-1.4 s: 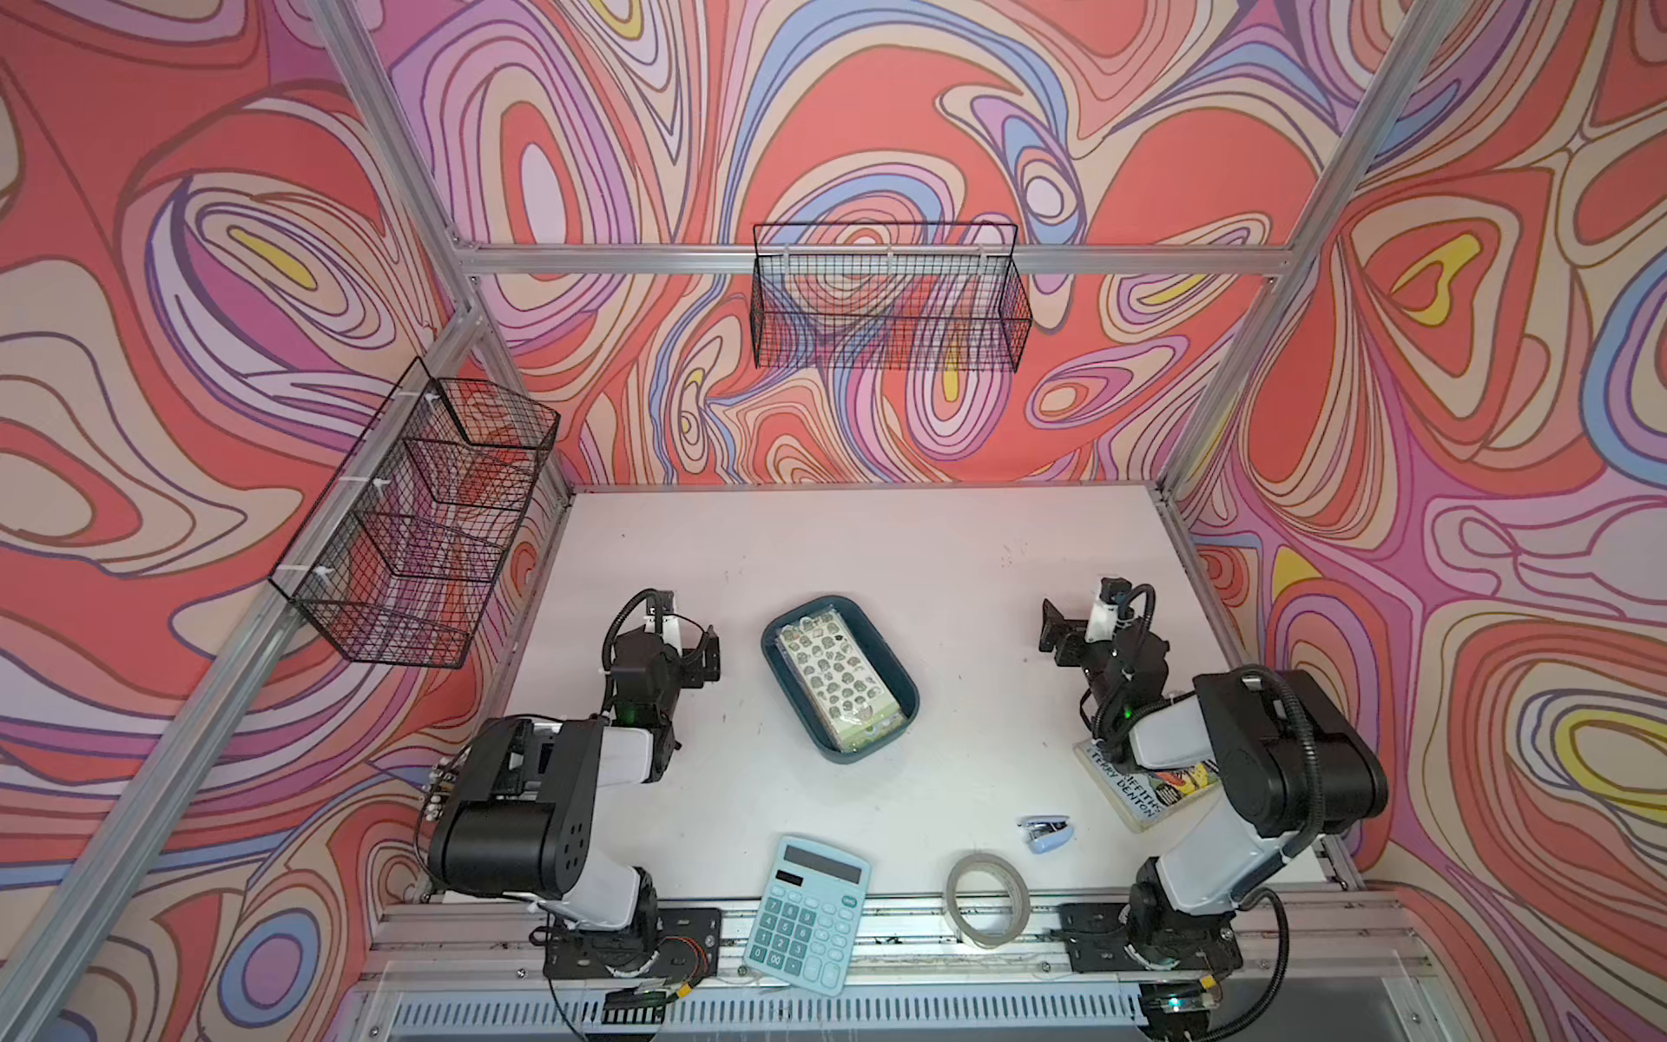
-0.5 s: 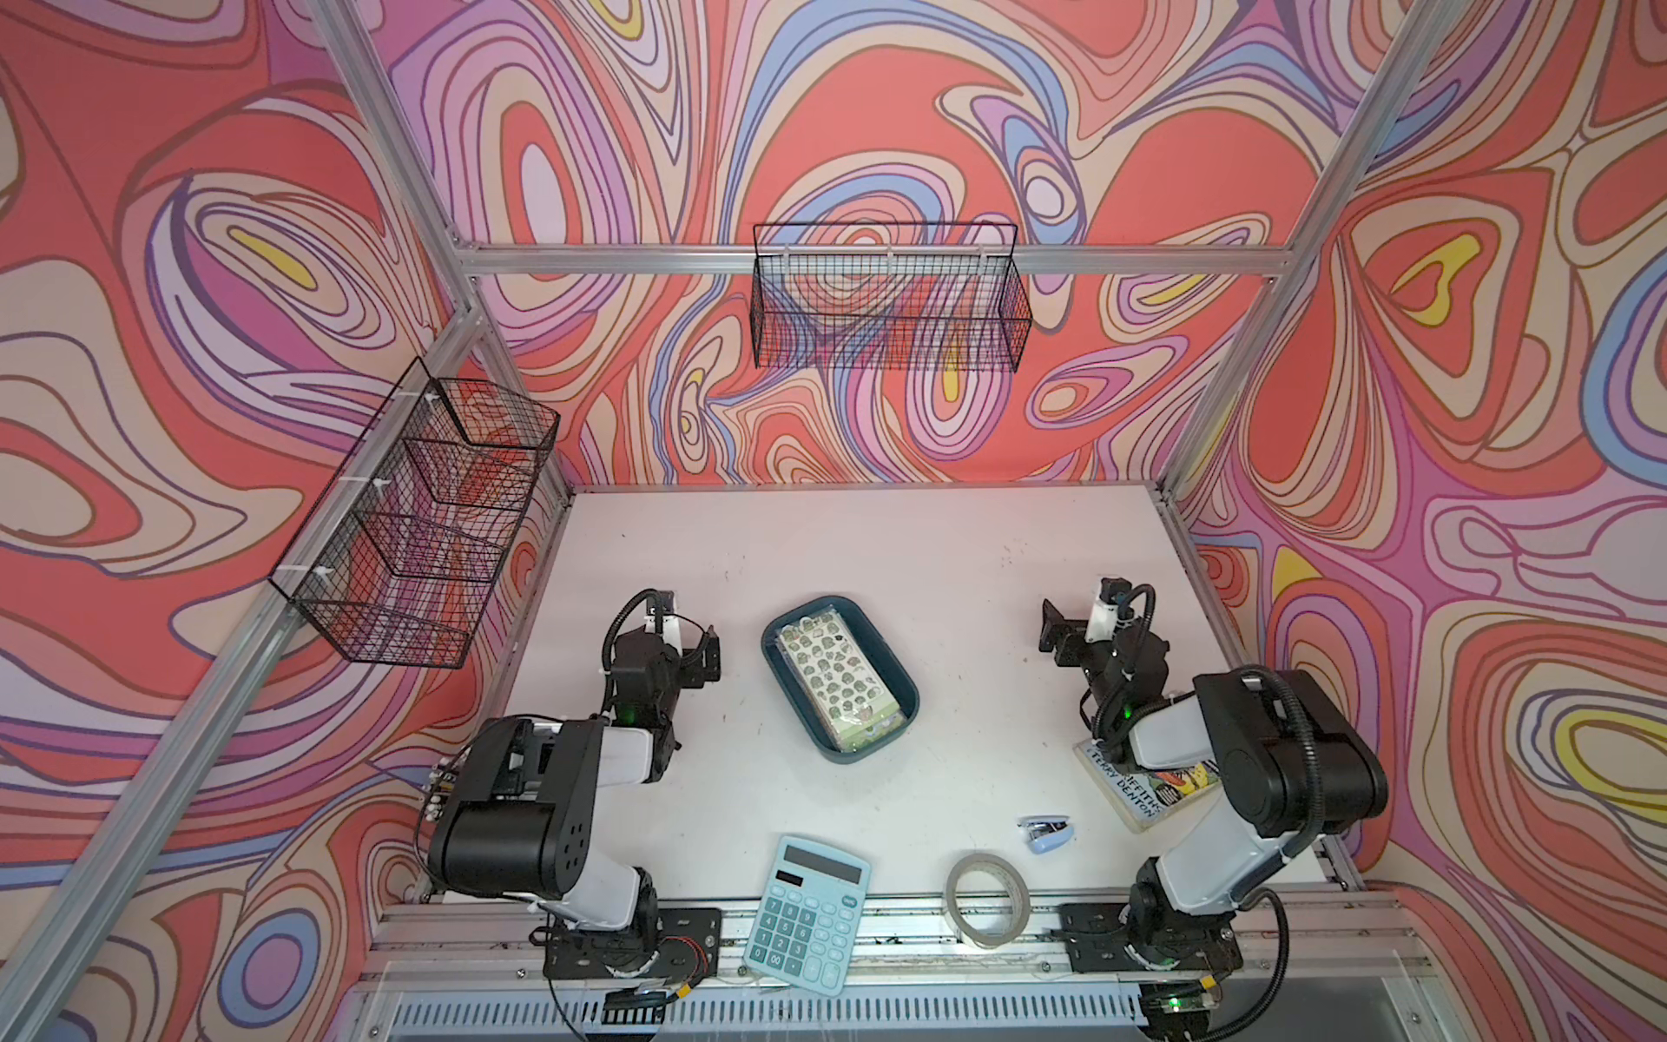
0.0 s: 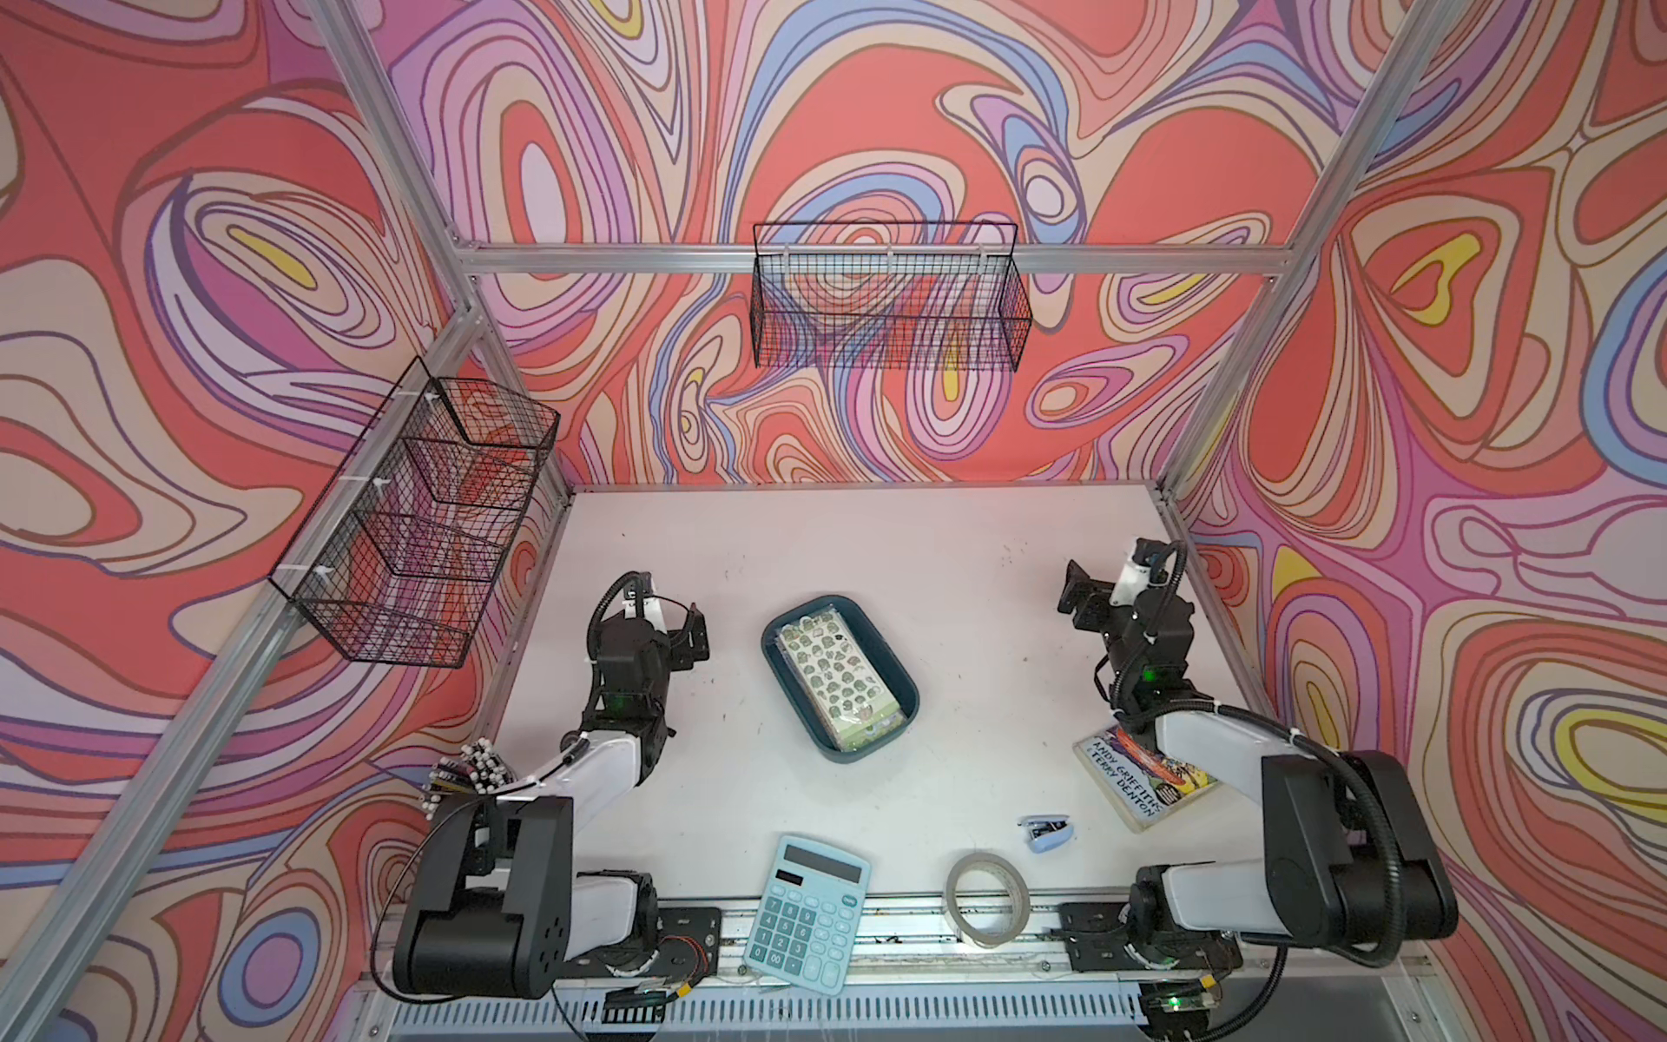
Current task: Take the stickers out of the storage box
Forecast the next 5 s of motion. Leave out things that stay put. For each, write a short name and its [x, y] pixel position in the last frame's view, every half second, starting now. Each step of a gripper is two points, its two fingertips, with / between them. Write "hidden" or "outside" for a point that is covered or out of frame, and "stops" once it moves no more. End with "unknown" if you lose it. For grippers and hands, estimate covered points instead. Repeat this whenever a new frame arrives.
teal storage box: [839, 677] [839, 677] [839, 677] [840, 673] [848, 652] [855, 630] [860, 617] stops
pale green sticker sheet: [839, 677] [839, 677] [839, 677] [840, 673] [848, 651] [855, 628] [860, 615] stops
robot's left gripper: [628, 613]/[693, 608] [579, 585]/[638, 544] [659, 591]/[713, 559] [695, 611]/[737, 581] [722, 630]/[759, 607] [748, 618]/[784, 599] [748, 626]/[791, 606] [783, 615]/[810, 605] [796, 623]/[820, 615] stops
robot's right gripper: [1070, 565]/[1131, 575] [1067, 542]/[1131, 559] [895, 620]/[926, 608] [857, 654]/[881, 643] [867, 645]/[874, 643] [884, 618]/[885, 618] [893, 596]/[915, 597] [899, 564]/[907, 564] [877, 604]/[892, 605] [878, 603]/[880, 604] [875, 591]/[875, 591]

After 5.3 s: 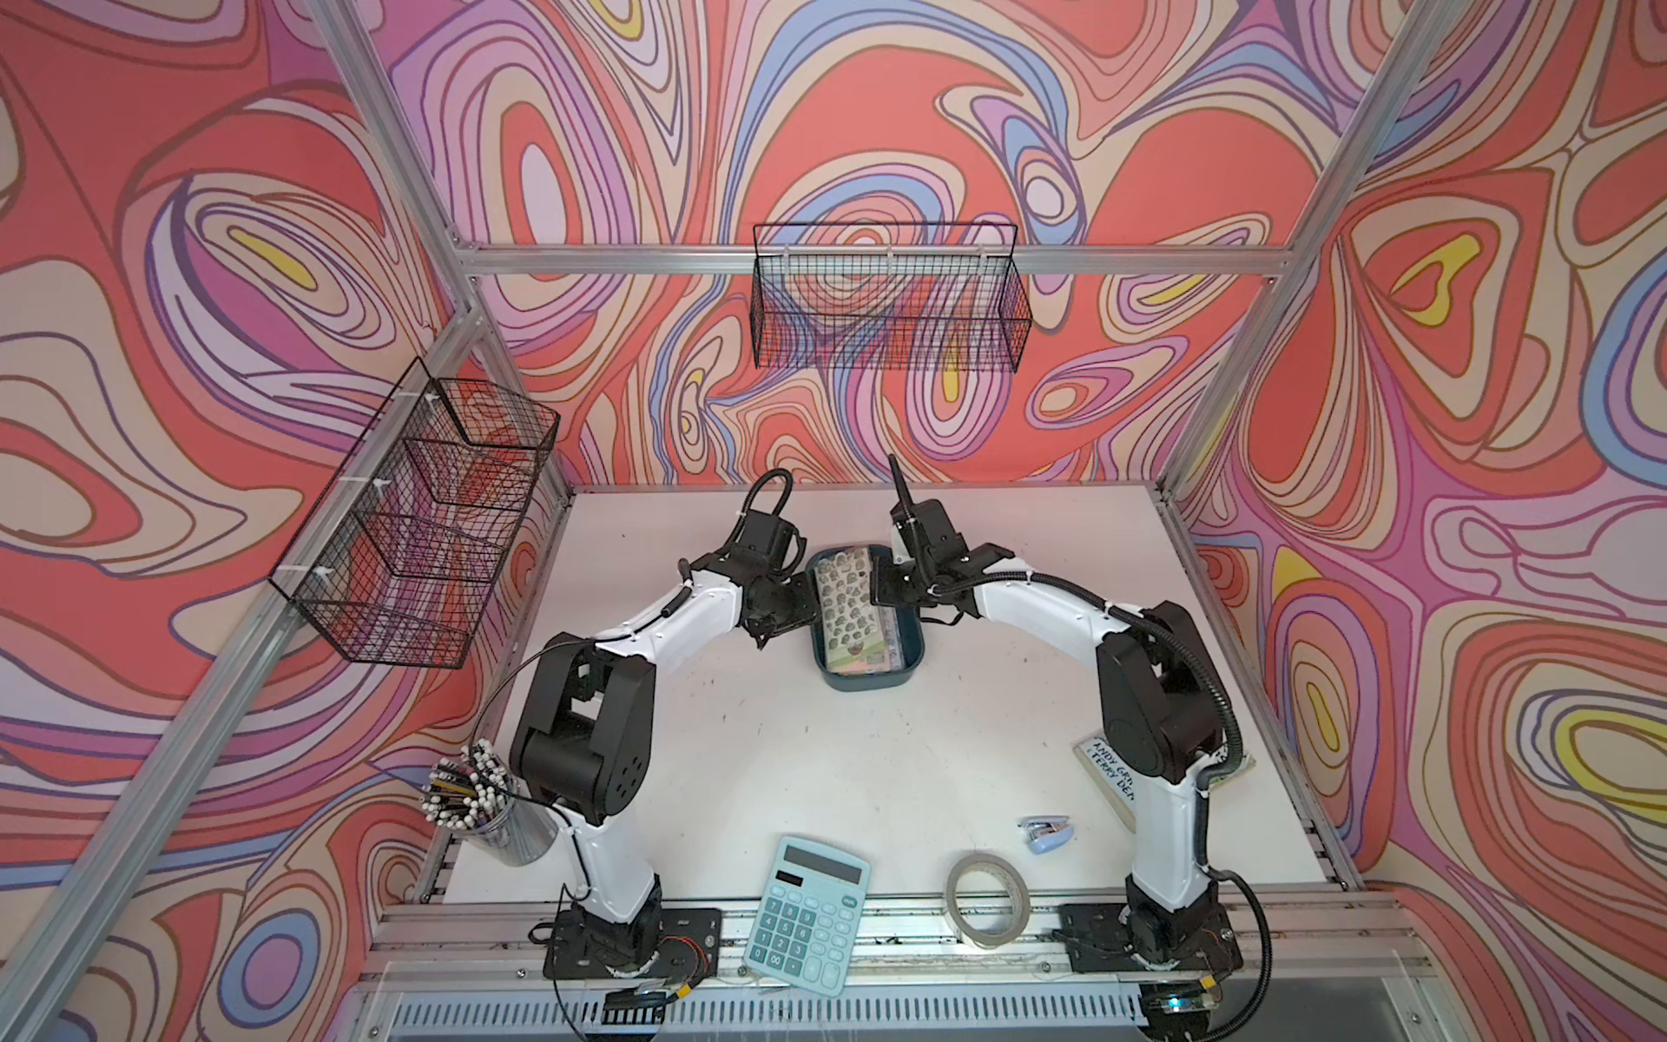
pale green sticker sheet: [852, 610] [852, 610] [852, 611] [852, 612] [857, 607] [893, 582] [935, 557] [991, 560] [977, 581] stops
robot's right gripper: [872, 588]/[872, 588] [857, 596]/[866, 598] [857, 603]/[869, 606] [866, 608]/[866, 608] [872, 599]/[872, 599] [887, 575]/[887, 575] [948, 552]/[948, 552] [1005, 566]/[1005, 566] [1012, 542]/[1035, 554] [865, 574]/[886, 573] [876, 599]/[903, 600]

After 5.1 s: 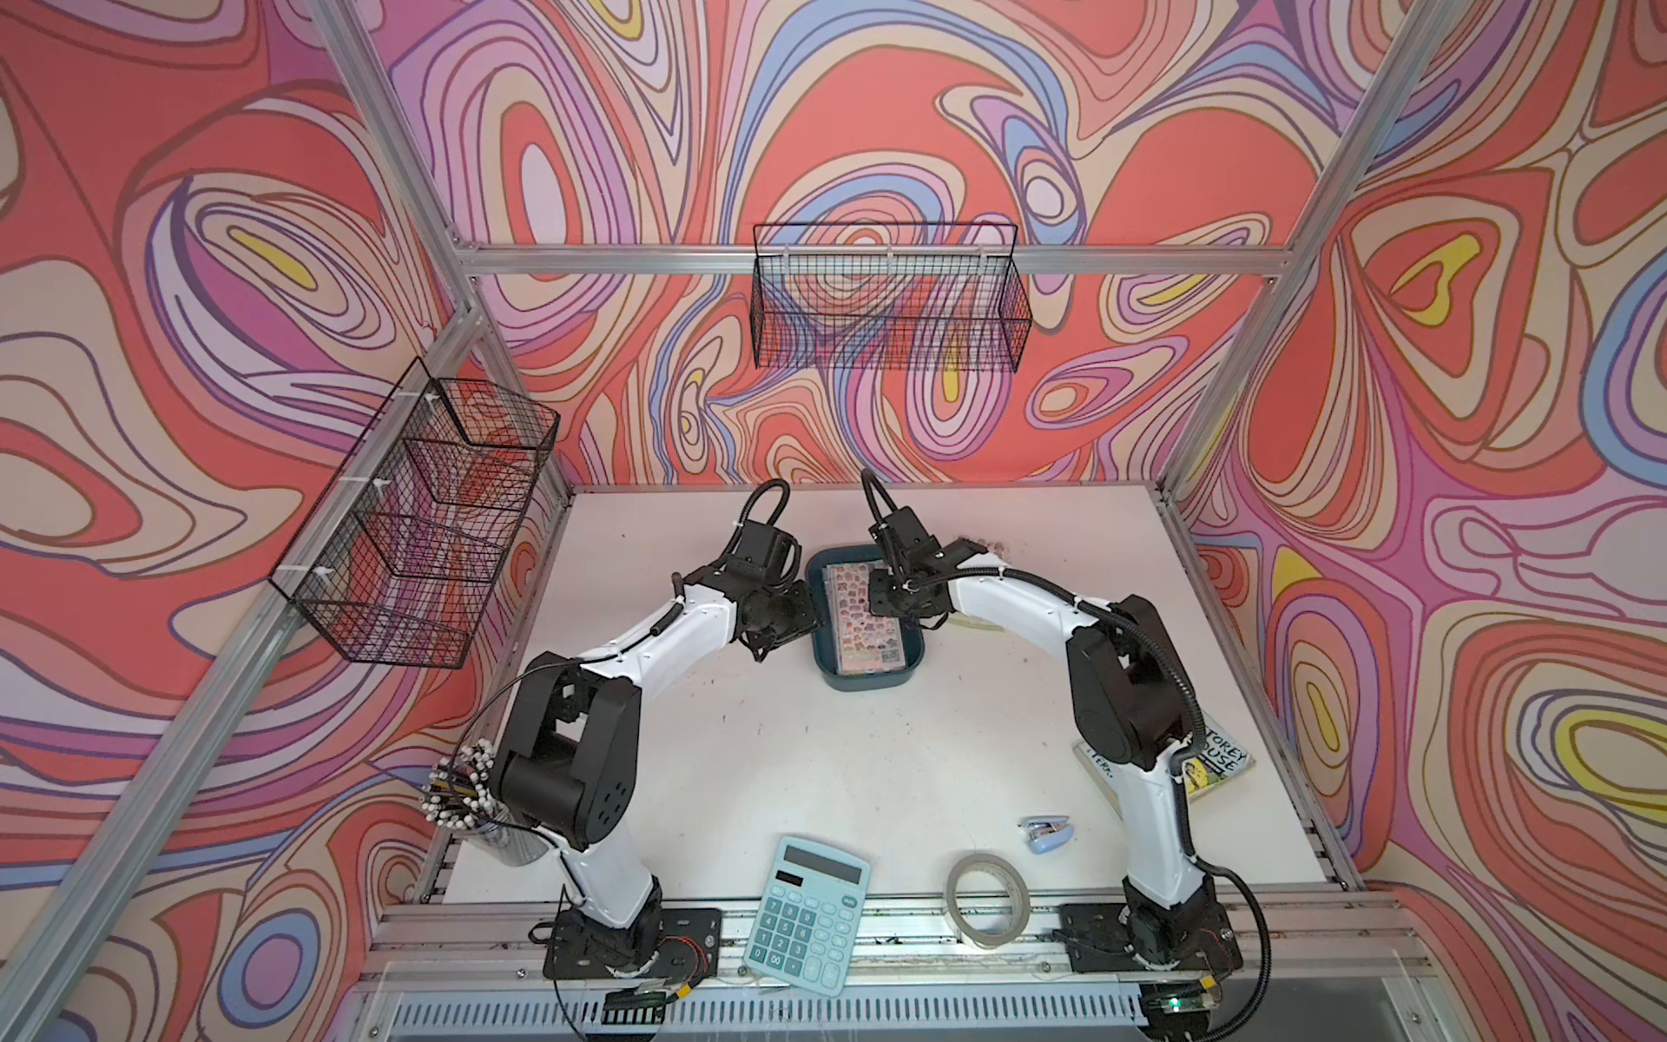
pink sticker sheet: [865, 617] [851, 615] [846, 616] [840, 617] [836, 618] [834, 620] [832, 622] [830, 624] [829, 624] [834, 615] [831, 607]
robot's right gripper: [874, 601]/[899, 602] [859, 607]/[873, 609] [852, 610]/[863, 614] [854, 616]/[855, 617] [852, 609]/[856, 611] [852, 586]/[865, 591] [854, 576]/[870, 582] [855, 581]/[871, 586] [851, 609]/[868, 615] [842, 616]/[859, 622] [833, 612]/[849, 619]

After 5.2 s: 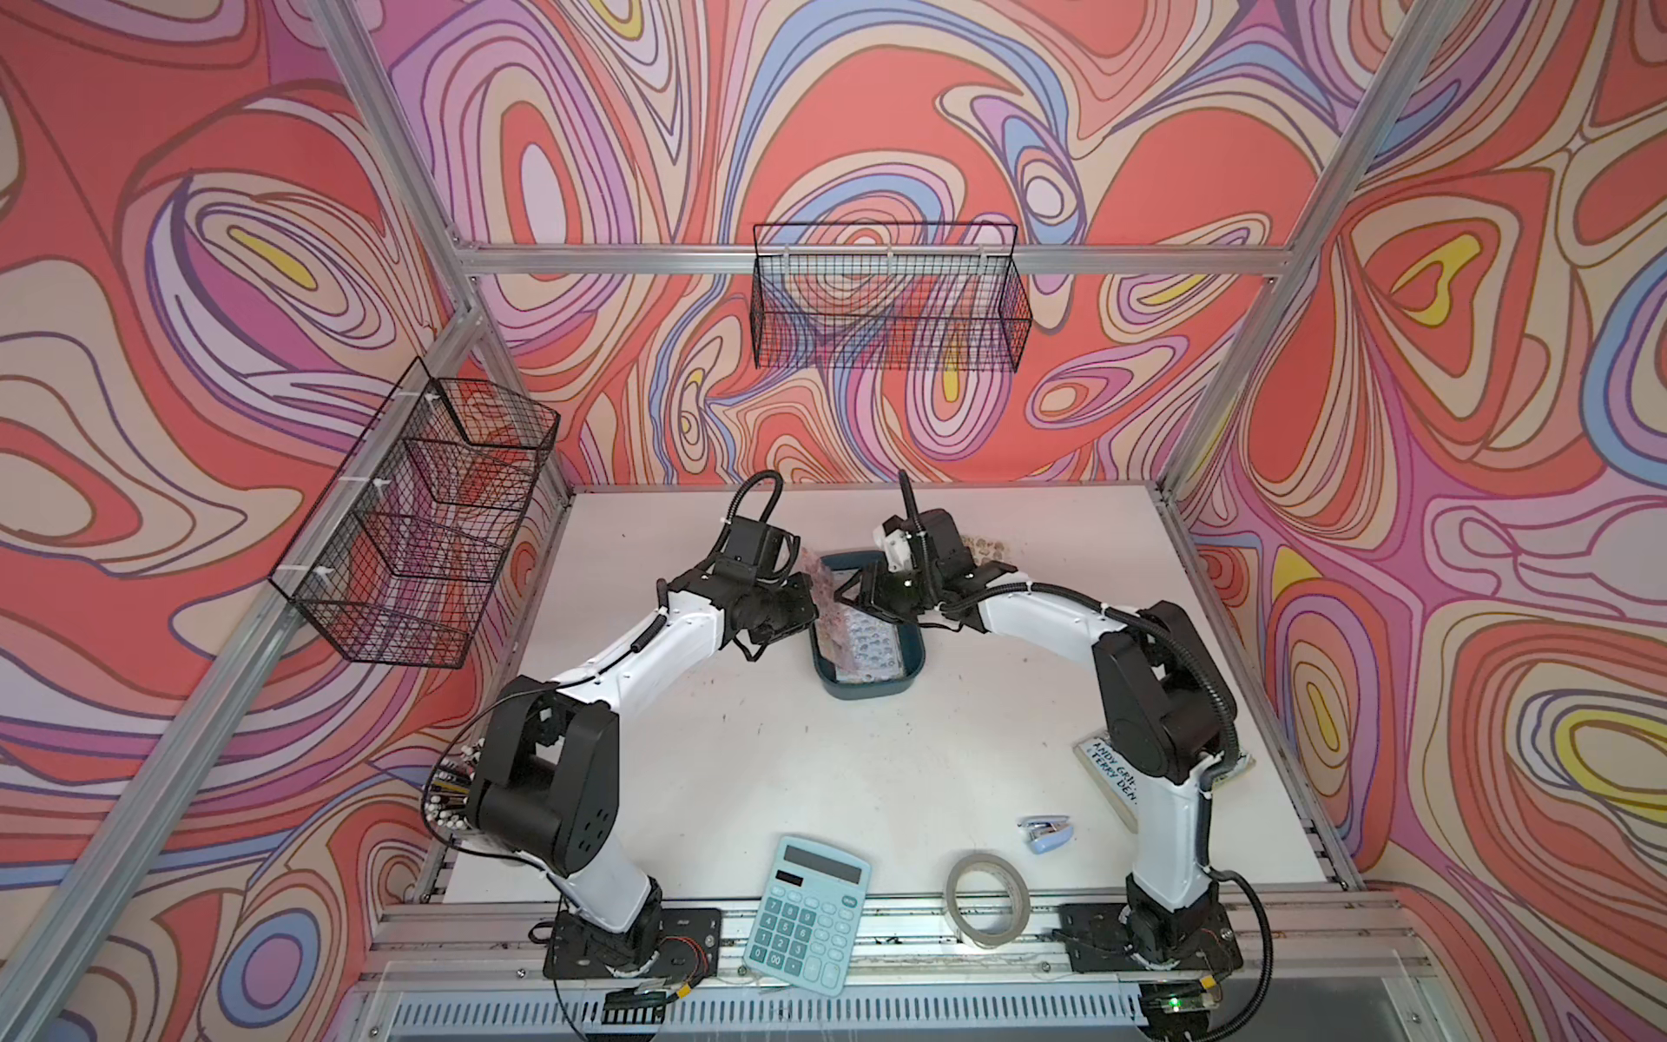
pink sticker sheet: [828, 604] [828, 559] [823, 553] [819, 542] [887, 543] [974, 545] [1060, 547] [1052, 568] [1044, 590] stops
robot's left gripper: [815, 614]/[815, 614] [813, 572]/[813, 572] [812, 565]/[812, 565] [805, 557]/[805, 557] [810, 563]/[811, 563] [787, 582]/[824, 548] [786, 605]/[831, 575] [788, 610]/[833, 580] [788, 608]/[833, 579] [771, 624]/[816, 598] [783, 641]/[822, 621]
robot's right gripper: [836, 595]/[853, 603] [848, 547]/[858, 560] [842, 553]/[846, 566] [841, 556]/[844, 570] [842, 544]/[842, 544] [874, 534]/[874, 534] [1059, 549]/[1059, 549] [1049, 592]/[1054, 596] [1072, 569]/[1096, 584] [943, 533]/[966, 533] [940, 592]/[961, 592]

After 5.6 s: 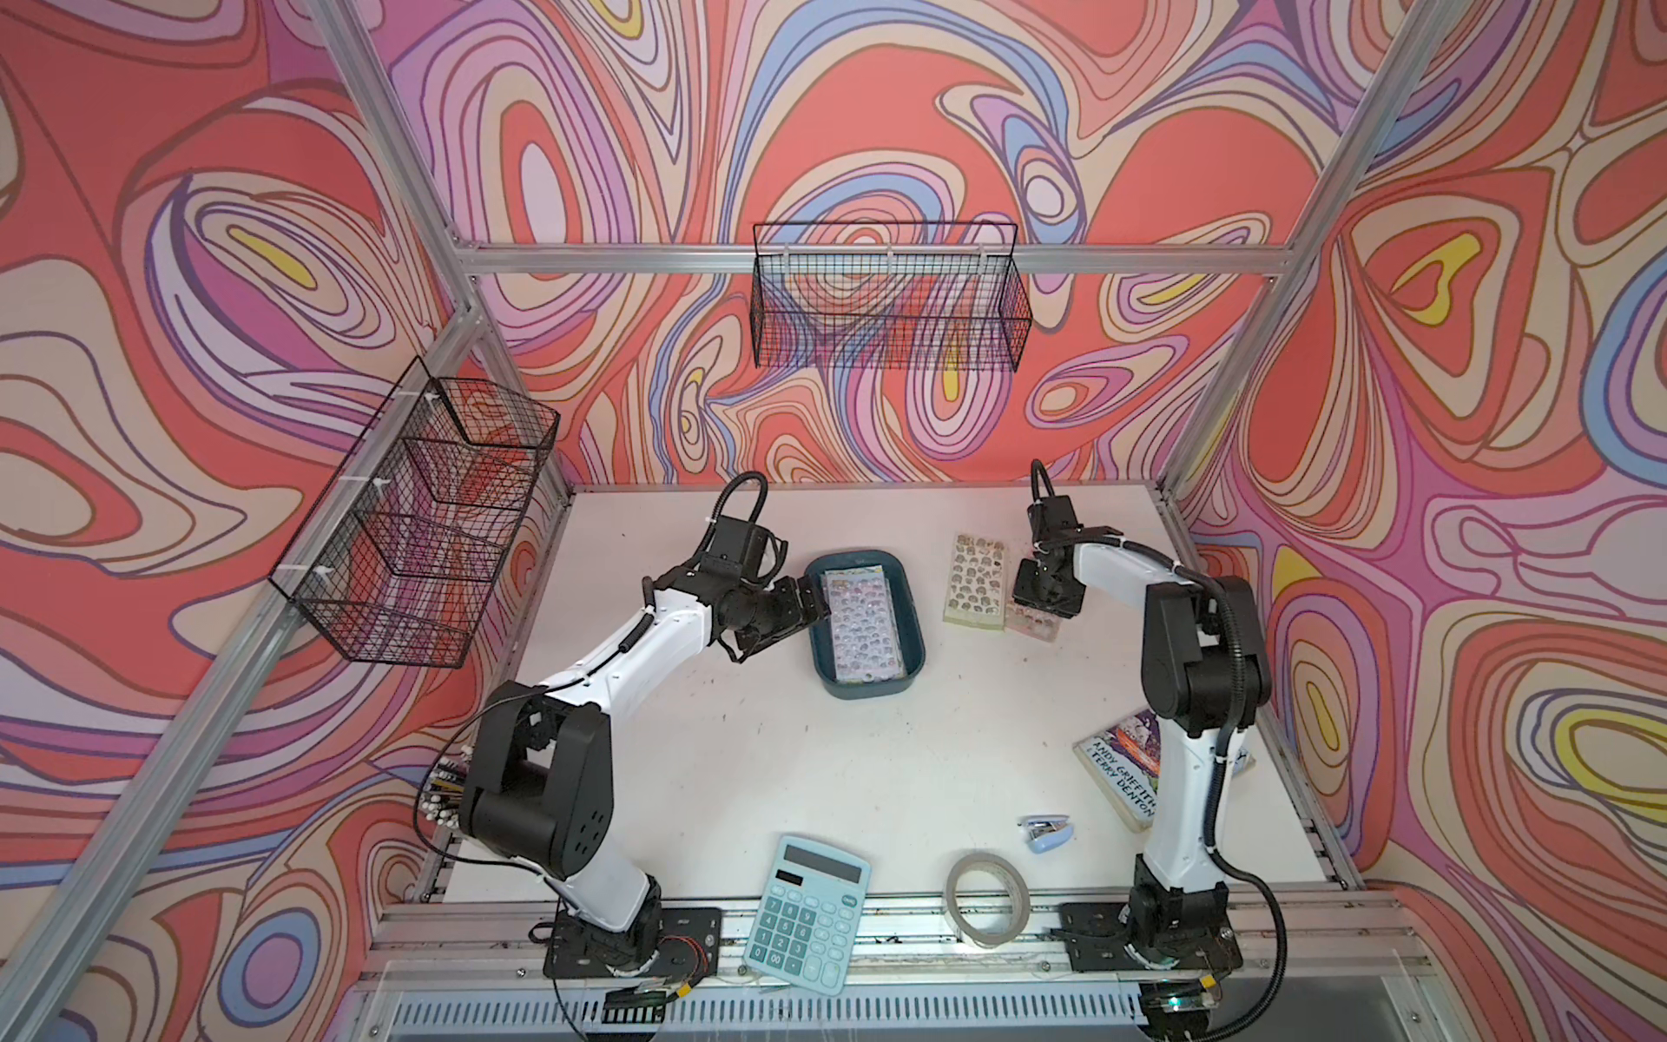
robot's right gripper: [1027, 601]/[1051, 608] [1048, 589]/[1071, 597] [1053, 569]/[1078, 576] [881, 583]/[899, 583] [875, 619]/[896, 618] [876, 619]/[876, 619] [873, 606]/[873, 606] [861, 592]/[874, 593] [863, 612]/[880, 612] [853, 617]/[869, 618] [853, 620]/[865, 625]

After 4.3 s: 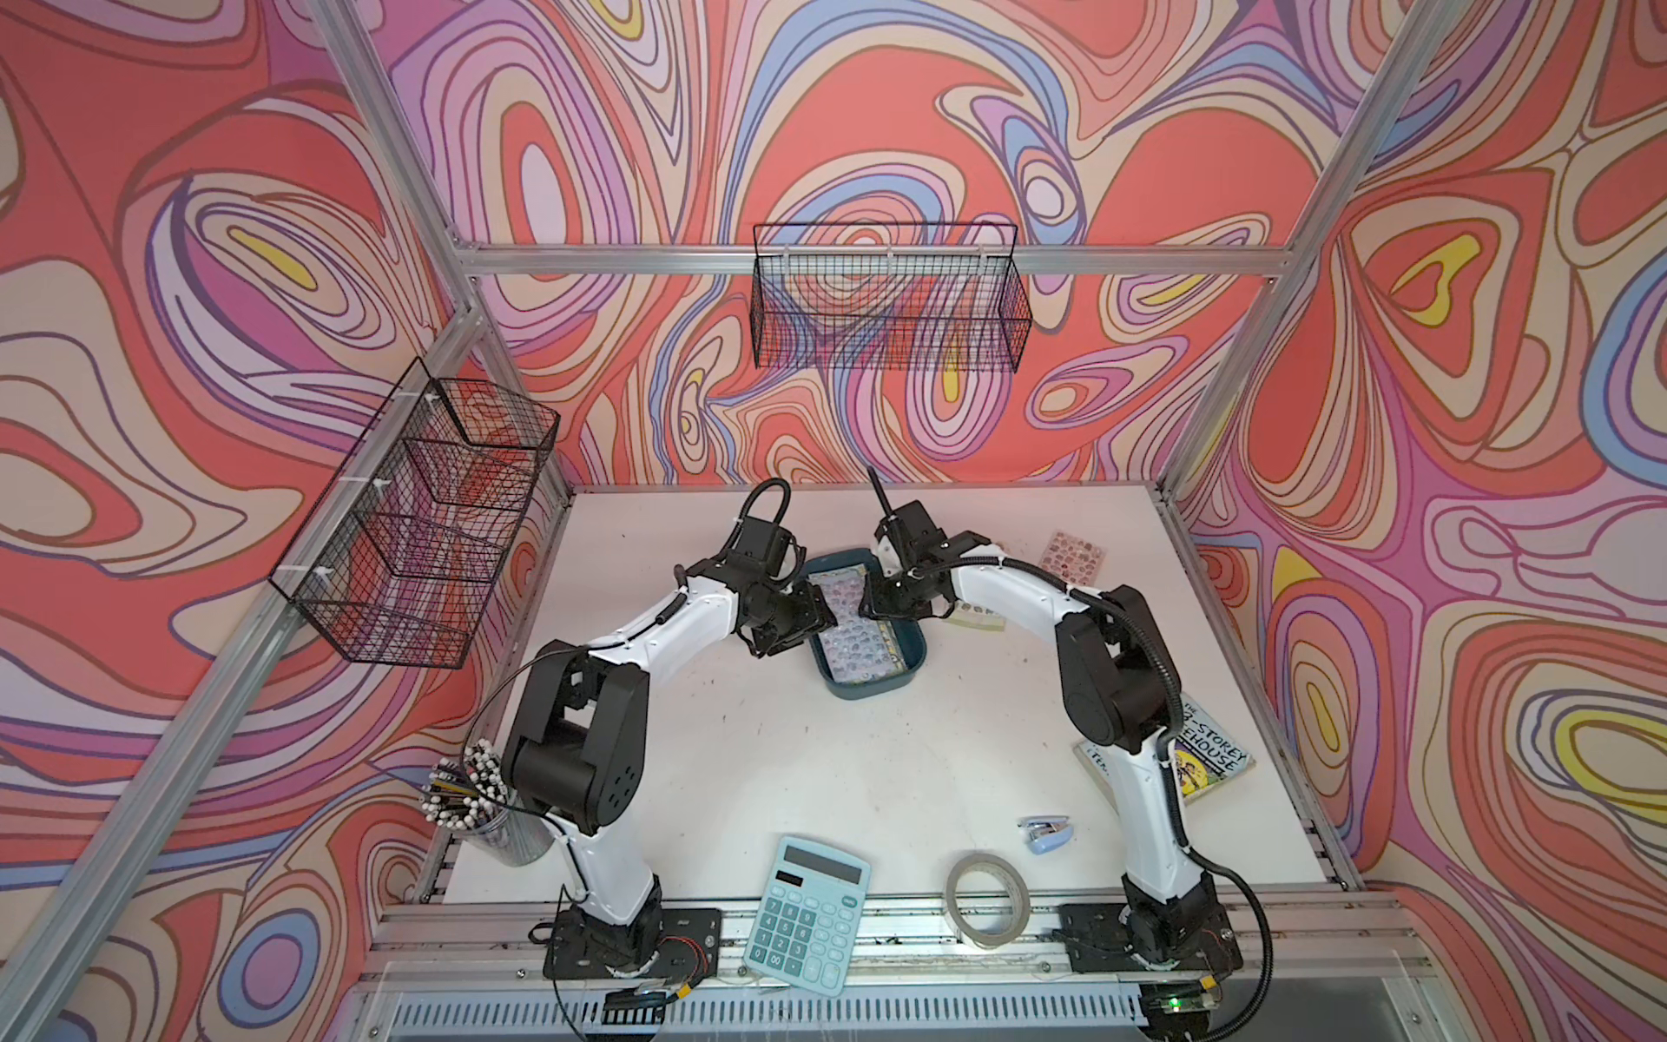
pale blue sticker sheet: [854, 623] [851, 626] [848, 628] [849, 628] [851, 597] [862, 565] [866, 567] [932, 602] [983, 665] [982, 701] [979, 703]
robot's left gripper: [804, 639]/[836, 624] [813, 644]/[827, 637] [814, 644]/[826, 638] [812, 644]/[826, 637] [806, 620]/[836, 606] [815, 610]/[854, 588] [850, 576]/[863, 565] [845, 580]/[861, 566] [826, 599]/[849, 584] [814, 607]/[841, 592] [792, 617]/[823, 602]
robot's right gripper: [860, 612]/[877, 613] [850, 618]/[864, 621] [853, 623]/[863, 628] [859, 627]/[859, 627] [860, 594]/[860, 594] [873, 560]/[873, 560] [872, 570]/[872, 570] [946, 573]/[946, 573] [1001, 673]/[1001, 673] [1003, 696]/[1017, 706] [984, 596]/[1012, 603]

